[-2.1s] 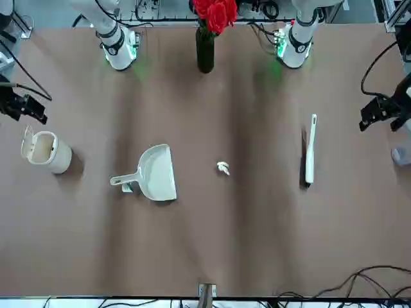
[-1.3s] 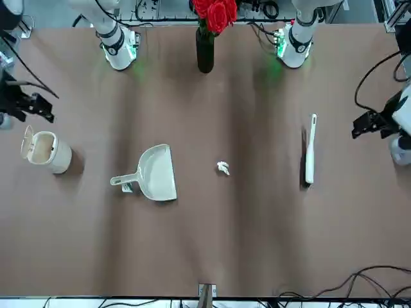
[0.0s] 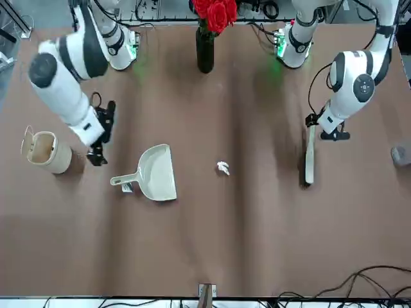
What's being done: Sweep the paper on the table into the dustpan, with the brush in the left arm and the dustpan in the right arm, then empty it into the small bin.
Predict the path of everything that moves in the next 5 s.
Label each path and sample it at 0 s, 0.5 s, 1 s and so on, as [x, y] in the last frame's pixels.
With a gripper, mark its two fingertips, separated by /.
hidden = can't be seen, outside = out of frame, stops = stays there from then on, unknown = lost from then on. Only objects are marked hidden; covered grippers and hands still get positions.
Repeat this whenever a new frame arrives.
pale green dustpan: [153, 174] [153, 174] [153, 174] [153, 174] [153, 174] [153, 174] [153, 174] [153, 174] [154, 177] [155, 181] [162, 176]
pale green brush with black bristles: [310, 154] [310, 154] [315, 157] [311, 162] [290, 153] [280, 150] [277, 147] [277, 146] [271, 146] [265, 146] [248, 142]
left gripper: [100, 165]/[107, 144] [110, 180]/[116, 160] [108, 186]/[114, 167] [107, 193]/[114, 173] [112, 195]/[117, 175] [115, 196]/[119, 176] [118, 198]/[122, 177] [120, 193]/[123, 176] [122, 189]/[124, 177] [125, 185]/[126, 178] [133, 178]/[134, 171]
right gripper: [307, 126]/[317, 122] [308, 126]/[319, 125] [311, 128]/[317, 128] [308, 131]/[314, 132] [286, 123]/[293, 123] [277, 119]/[284, 120] [274, 117]/[280, 118] [274, 116]/[280, 117] [268, 116]/[274, 117] [262, 117]/[268, 117] [245, 116]/[251, 116]

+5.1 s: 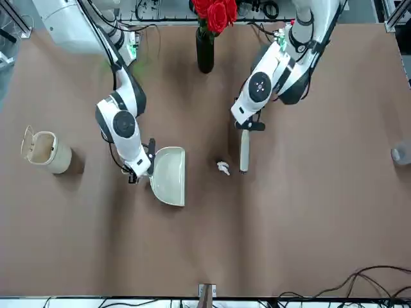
pale green dustpan: [163, 175] [168, 174] [170, 174] [171, 174] [171, 174] [171, 173] [171, 173] [171, 173] [174, 173] [177, 173] [178, 173]
pale green brush with black bristles: [245, 141] [238, 140] [231, 140] [224, 142] [216, 142] [209, 145] [206, 147] [203, 147] [199, 147] [198, 147] [194, 147]
crumpled white paper: [223, 168] [223, 168] [222, 168] [219, 169] [212, 168] [204, 171] [202, 172] [198, 173] [194, 173] [193, 175] [189, 176]
left gripper: [134, 177]/[136, 169] [140, 176]/[141, 168] [143, 175]/[144, 168] [144, 176]/[145, 168] [144, 176]/[145, 168] [145, 175]/[145, 167] [145, 175]/[145, 167] [145, 175]/[145, 167] [147, 174]/[148, 167] [150, 174]/[151, 167] [151, 175]/[152, 167]
right gripper: [241, 116]/[248, 116] [234, 115]/[241, 115] [227, 116]/[233, 116] [220, 118]/[226, 117] [211, 117]/[217, 117] [204, 119]/[210, 118] [201, 120]/[207, 119] [198, 120]/[205, 119] [195, 120]/[201, 119] [194, 120]/[200, 119] [190, 119]/[196, 119]

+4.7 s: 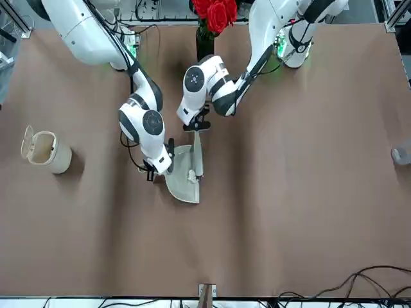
pale green dustpan: [178, 173] [178, 173] [178, 174] [178, 175] [176, 175] [175, 176] [179, 171] [179, 172] [160, 184] [127, 198] [97, 204]
pale green brush with black bristles: [198, 147] [191, 147] [190, 150] [198, 151] [223, 156] [262, 170] [309, 176] [324, 177] [321, 179] [316, 176] [316, 175]
crumpled white paper: [193, 176] [186, 176] [185, 179] [185, 180] [185, 180] [184, 182] [187, 176] [189, 177] [168, 189] [134, 202] [101, 210]
left gripper: [151, 175]/[152, 167] [152, 175]/[152, 167] [151, 175]/[152, 167] [151, 175]/[151, 167] [149, 175]/[150, 168] [147, 176]/[149, 168] [149, 178]/[150, 170] [145, 177]/[146, 169] [125, 177]/[127, 170] [96, 177]/[100, 170] [73, 171]/[78, 166]
right gripper: [193, 120]/[200, 119] [187, 119]/[194, 118] [187, 120]/[193, 119] [192, 120]/[199, 119] [216, 128]/[222, 127] [257, 141]/[263, 140] [305, 142]/[312, 142] [320, 142]/[328, 142] [319, 146]/[326, 146] [312, 144]/[320, 144] [311, 144]/[319, 144]

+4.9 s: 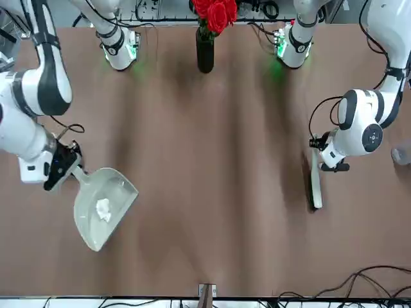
pale green dustpan: [100, 203] [87, 208] [72, 212] [56, 214] [47, 205] [42, 189] [47, 170] [56, 151] [57, 145] [56, 145] [54, 143]
crumpled white paper: [103, 209] [90, 215] [74, 218] [57, 220] [47, 211] [40, 194] [44, 174] [52, 154] [51, 148] [48, 148] [47, 144]
left gripper: [74, 171]/[79, 166] [68, 170]/[73, 166] [62, 168]/[68, 165] [57, 166]/[64, 164] [55, 159]/[63, 157] [56, 148]/[63, 146] [61, 134]/[68, 132] [68, 120]/[75, 118] [65, 115]/[73, 113] [62, 114]/[70, 113] [60, 111]/[68, 110]
right gripper: [311, 144]/[319, 144] [309, 146]/[319, 145] [316, 147]/[325, 143] [331, 148]/[333, 139] [336, 143]/[336, 131] [336, 133]/[335, 121] [339, 128]/[337, 115] [342, 124]/[341, 112] [342, 122]/[341, 110] [347, 124]/[346, 112] [347, 125]/[346, 112]

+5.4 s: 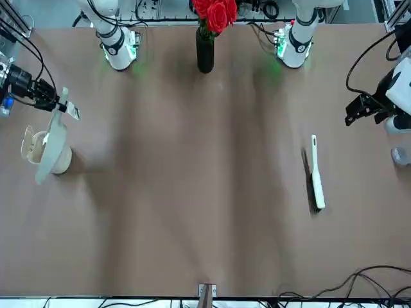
pale green dustpan: [53, 141] [50, 140] [46, 139] [42, 138] [43, 139] [46, 139] [62, 149] [91, 155] [130, 159] [159, 158] [181, 154]
left gripper: [58, 109]/[66, 108] [54, 108]/[61, 106] [49, 107]/[56, 105] [44, 105]/[51, 103] [41, 105]/[49, 103] [44, 105]/[51, 104] [67, 107]/[74, 105] [90, 111]/[97, 109] [115, 117]/[122, 114] [134, 126]/[140, 122] [150, 137]/[154, 132]

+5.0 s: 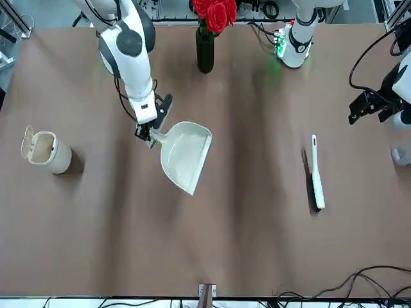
left gripper: [150, 137]/[154, 132] [154, 145]/[156, 138] [154, 153]/[155, 146] [154, 159]/[154, 151] [153, 162]/[153, 155] [152, 166]/[152, 157] [150, 172]/[150, 155] [139, 180]/[144, 153] [103, 176]/[120, 145] [78, 161]/[92, 135] [73, 144]/[72, 126]

